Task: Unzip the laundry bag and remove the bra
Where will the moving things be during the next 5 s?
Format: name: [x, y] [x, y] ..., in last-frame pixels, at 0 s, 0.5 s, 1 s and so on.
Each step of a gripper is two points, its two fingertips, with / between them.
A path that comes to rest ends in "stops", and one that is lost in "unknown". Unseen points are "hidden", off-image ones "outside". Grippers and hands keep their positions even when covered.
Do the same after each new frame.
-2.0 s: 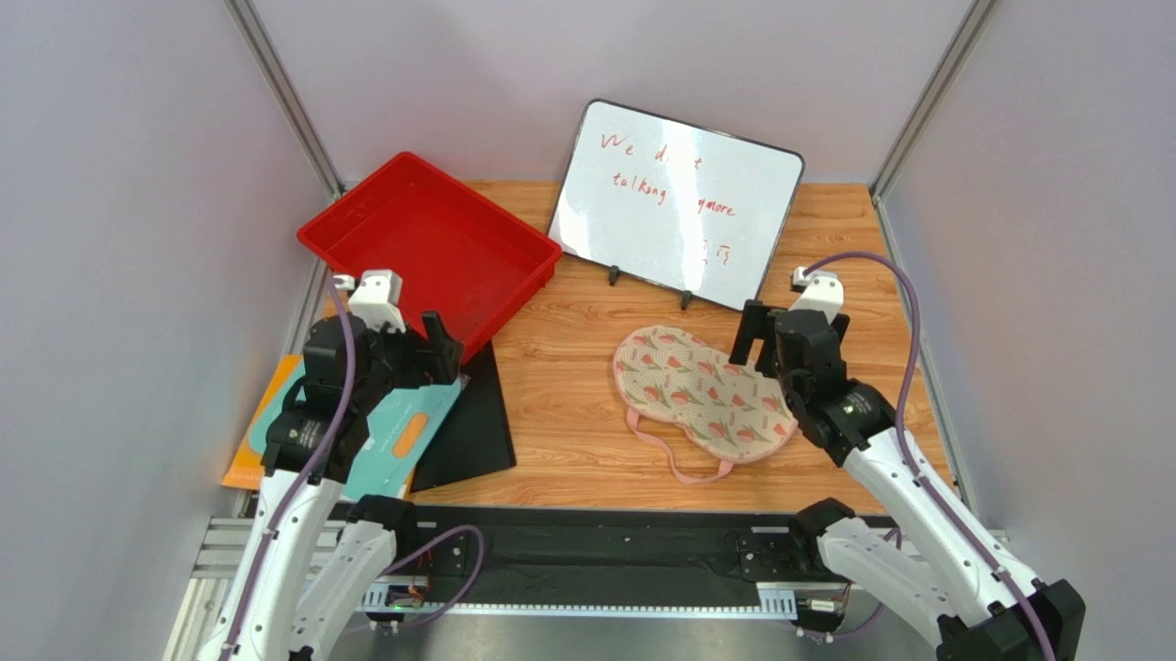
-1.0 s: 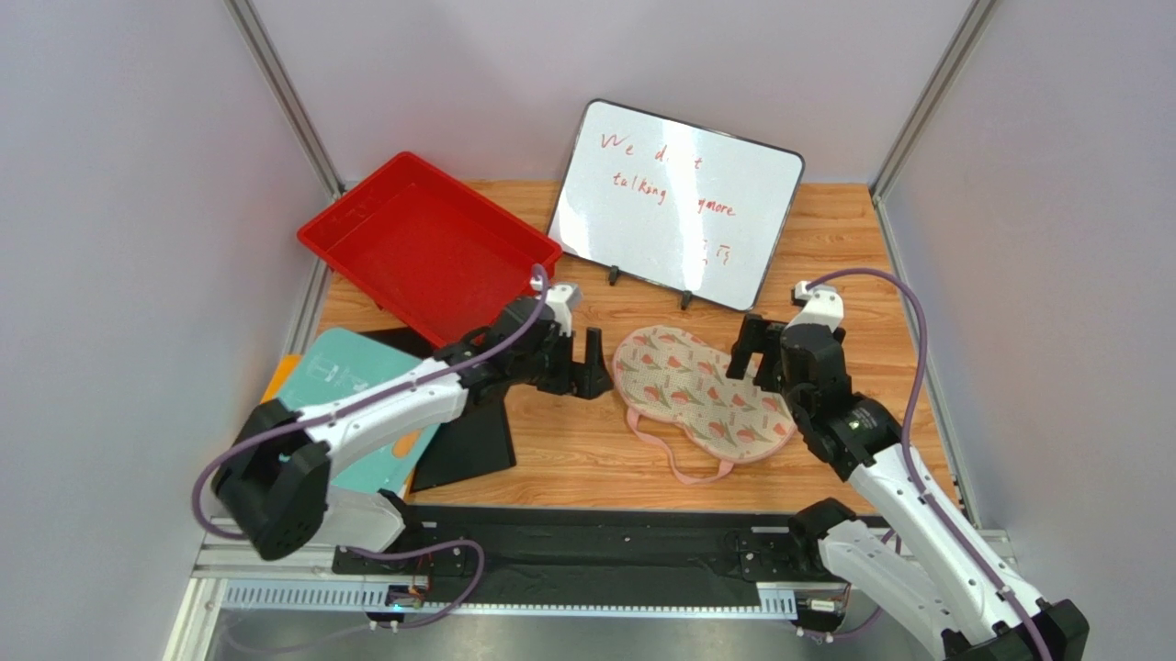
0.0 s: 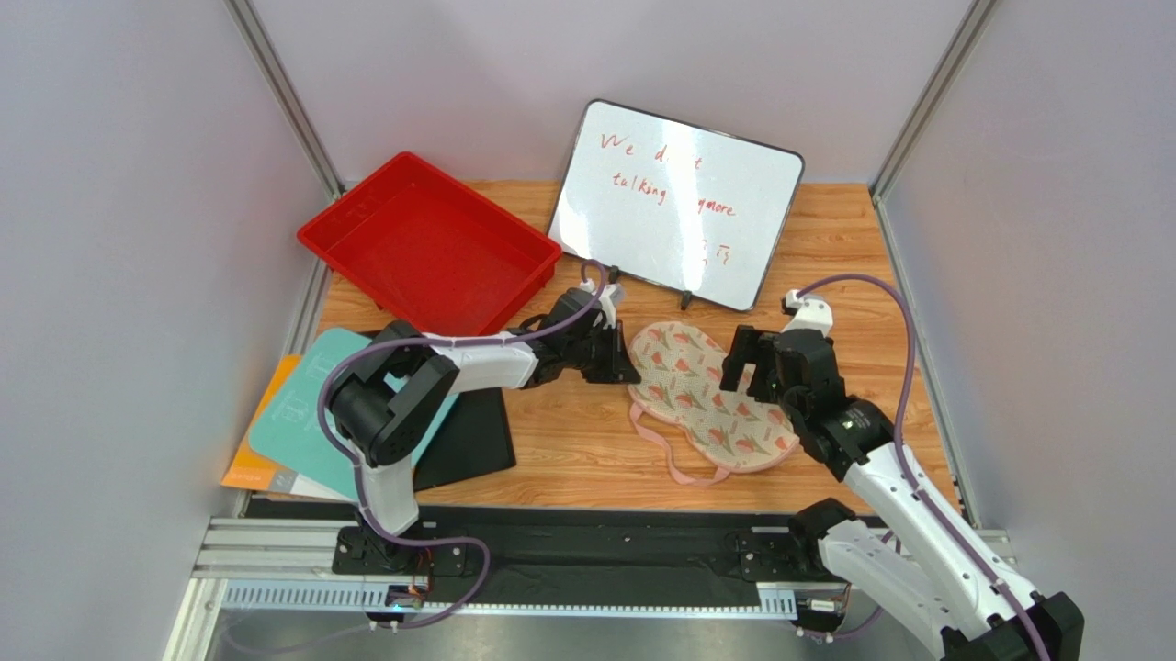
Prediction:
floral mesh laundry bag: [709, 400] [649, 413] [629, 404] [616, 388] [612, 389] [612, 391] [608, 387] [601, 382] [611, 380] stops
robot's left gripper: [638, 378]/[638, 378] [577, 388]/[577, 388] [564, 376]/[564, 376] [553, 374]/[553, 374] [548, 382]/[548, 382] [551, 384]/[551, 384] [559, 355]/[559, 355] [556, 324]/[557, 324] [554, 293]/[590, 313] [557, 353]/[595, 366] [555, 351]/[593, 358]
robot's right gripper: [726, 363]/[778, 370] [700, 378]/[748, 379] [671, 399]/[712, 391] [662, 406]/[699, 395] [665, 392]/[703, 384] [650, 403]/[677, 391] [650, 419]/[653, 417] [633, 441]/[644, 432] [655, 396]/[693, 393] [673, 373]/[704, 383] [644, 401]/[672, 407]

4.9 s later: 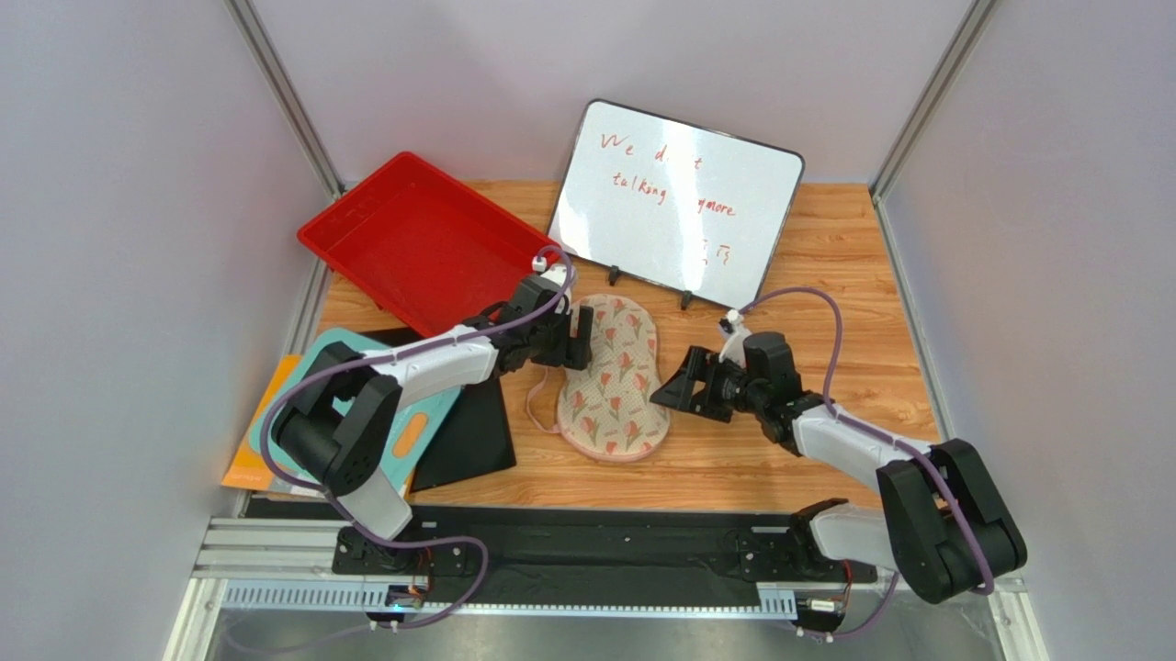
floral mesh laundry bag: [612, 380] [608, 378] [608, 378] [606, 378] [606, 378] [604, 378] [593, 384] stops
robot's left gripper: [551, 349]/[590, 356] [575, 339]/[611, 348] [579, 311]/[617, 332] [648, 347]/[671, 374] [664, 361]/[681, 386] [662, 383]/[662, 383] [641, 409]/[641, 409] [631, 417]/[631, 417] [652, 378]/[668, 405] [656, 383]/[665, 398] [659, 388]/[659, 388]
robot's right gripper: [651, 397]/[679, 404] [603, 445]/[630, 442] [643, 398]/[678, 395] [704, 362]/[736, 378] [713, 364]/[742, 383] [710, 365]/[739, 383] [703, 376]/[730, 392] [686, 393]/[713, 399] [698, 380]/[728, 391] stops

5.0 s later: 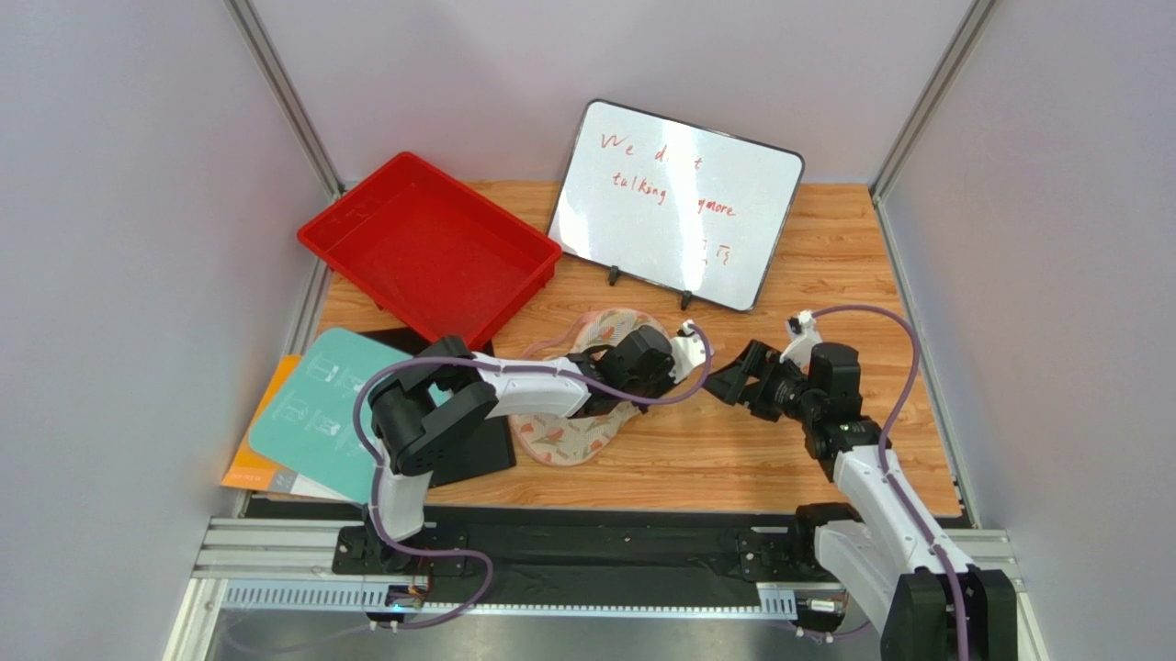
floral mesh laundry bag: [590, 389] [579, 400] [568, 402] [566, 405] [564, 413] [559, 418] [552, 422] [549, 433] [549, 433] [555, 433] [559, 433]
robot's left gripper: [660, 386]/[660, 386] [640, 413]/[640, 413] [622, 411]/[622, 411] [620, 419]/[620, 419] [619, 420]/[619, 420] [619, 419]/[619, 419] [614, 420]/[614, 420] [606, 420]/[616, 435] [633, 409]/[646, 431] [643, 422]/[645, 427] [644, 426]/[644, 426]
robot's right gripper: [701, 380]/[729, 391] [687, 390]/[714, 397] [655, 414]/[680, 400] [643, 429]/[665, 412] [637, 427]/[650, 415] [640, 424]/[640, 424] [648, 417]/[648, 417] [645, 417]/[645, 417] [645, 417]/[645, 417] [651, 425]/[651, 425] [655, 424]/[655, 424]

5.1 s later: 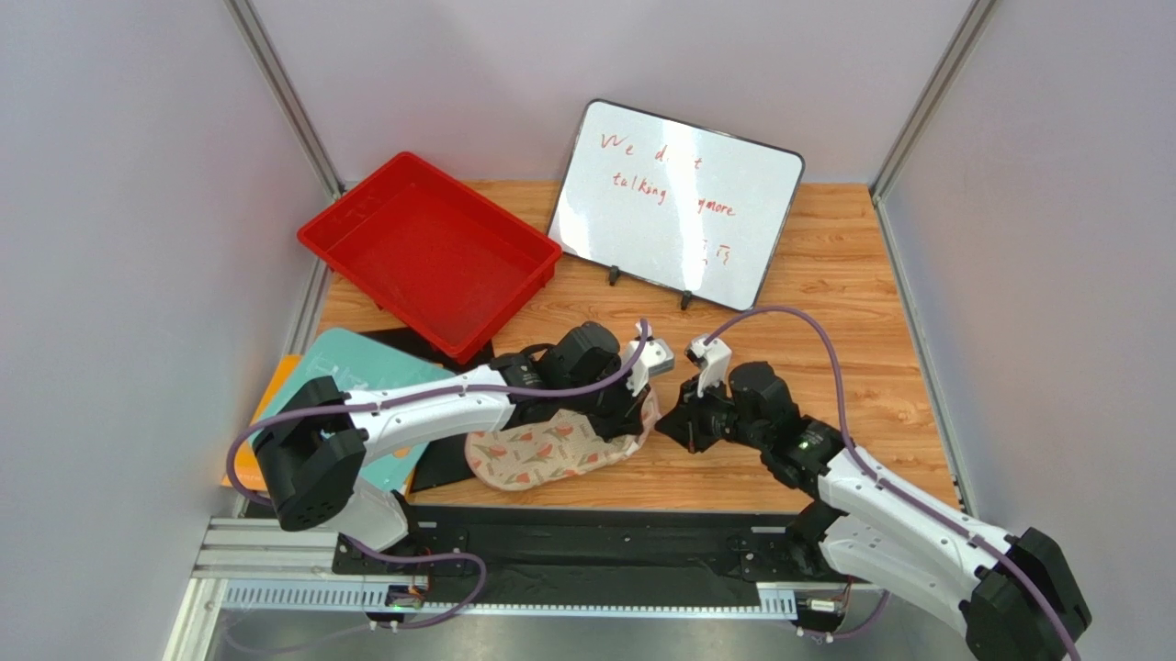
floral mesh laundry bag: [559, 433] [583, 422] [618, 405] [636, 394] [637, 384] [635, 378] stops
robot's left gripper: [642, 431]/[642, 431] [641, 443]/[642, 447] [611, 429]/[631, 454] [583, 441]/[608, 457] [578, 408]/[603, 420] [589, 384]/[614, 406] [637, 421]/[654, 450] [650, 429]/[666, 456] [655, 443]/[655, 443] [650, 446]/[650, 446] [639, 450]/[639, 450]
robot's right gripper: [659, 423]/[659, 423] [671, 418]/[671, 418] [709, 407]/[709, 407] [717, 411]/[717, 411] [695, 441]/[695, 441] [677, 454]/[677, 454] [668, 453]/[668, 453] [667, 454]/[667, 454] [667, 455]/[667, 455] [675, 452]/[675, 452] [686, 446]/[686, 446]

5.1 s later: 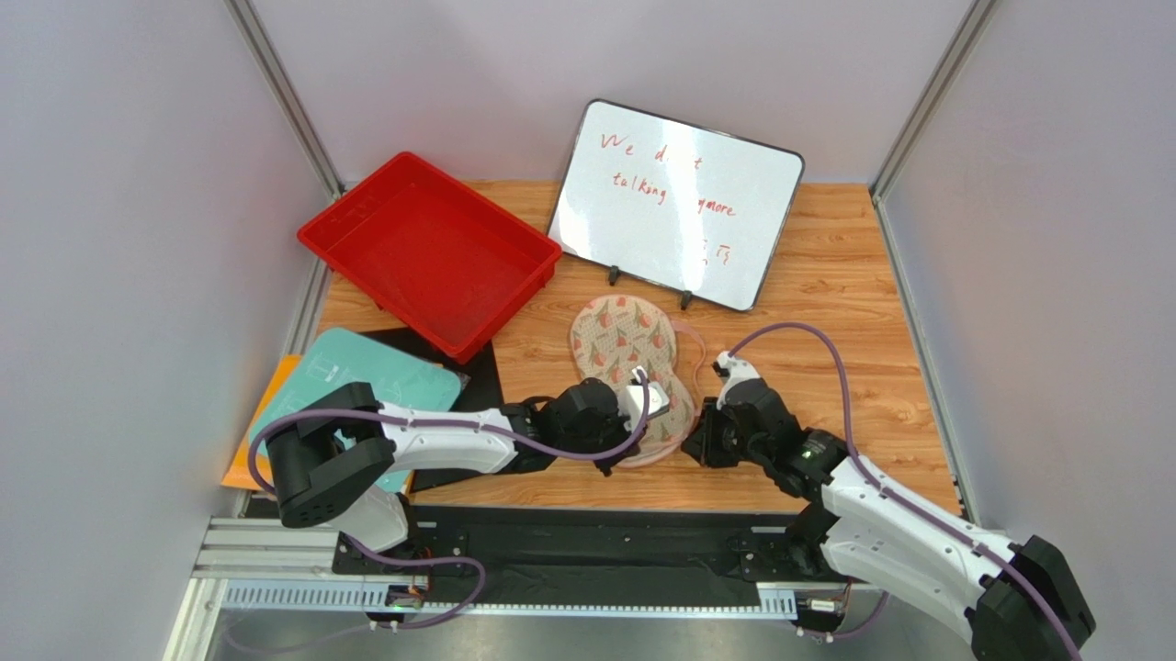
floral mesh laundry bag: [632, 376] [638, 378] [657, 380] [662, 382] [656, 384] [654, 384] [653, 389] [653, 393] [649, 396] [638, 401] [636, 405]
robot's left gripper: [639, 451]/[639, 451] [633, 436]/[650, 470] [640, 440]/[650, 460] [643, 449]/[643, 449] [619, 450]/[619, 450] [601, 439]/[619, 467] [630, 430]/[648, 459] [643, 445]/[644, 447] [630, 449]/[630, 449] [600, 437]/[614, 455] [619, 422]/[642, 457]
robot's right gripper: [685, 446]/[685, 446] [663, 459]/[663, 459] [656, 462]/[656, 462] [664, 459]/[664, 459] [673, 451]/[673, 451] [666, 449]/[666, 449] [657, 453]/[657, 453] stops

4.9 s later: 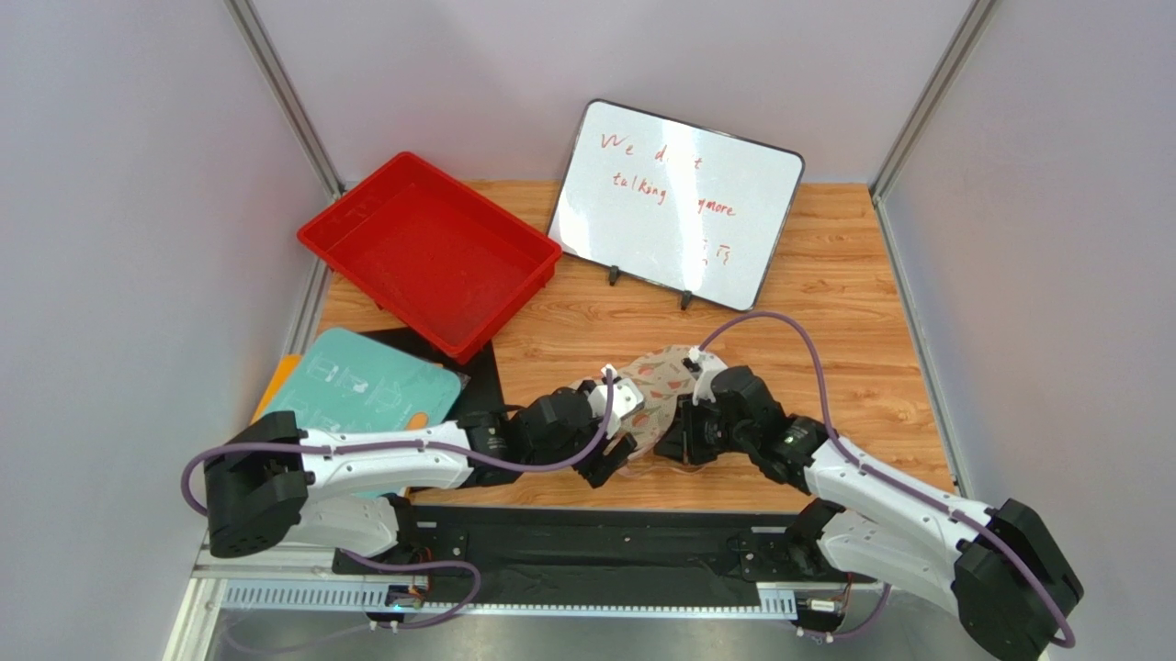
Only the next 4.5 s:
floral mesh laundry bag: [636, 404] [636, 409] [633, 411] [625, 406] [621, 406] [619, 409] [616, 410] [618, 411] [602, 409] [592, 409]
robot's left gripper: [603, 426]/[627, 460] [629, 434]/[649, 466] [638, 448]/[638, 448] [614, 447]/[614, 447] [595, 437]/[613, 461] [638, 425]/[659, 464] [642, 432]/[660, 465] [650, 442]/[650, 442] [628, 444]/[628, 444] [611, 429]/[632, 462]

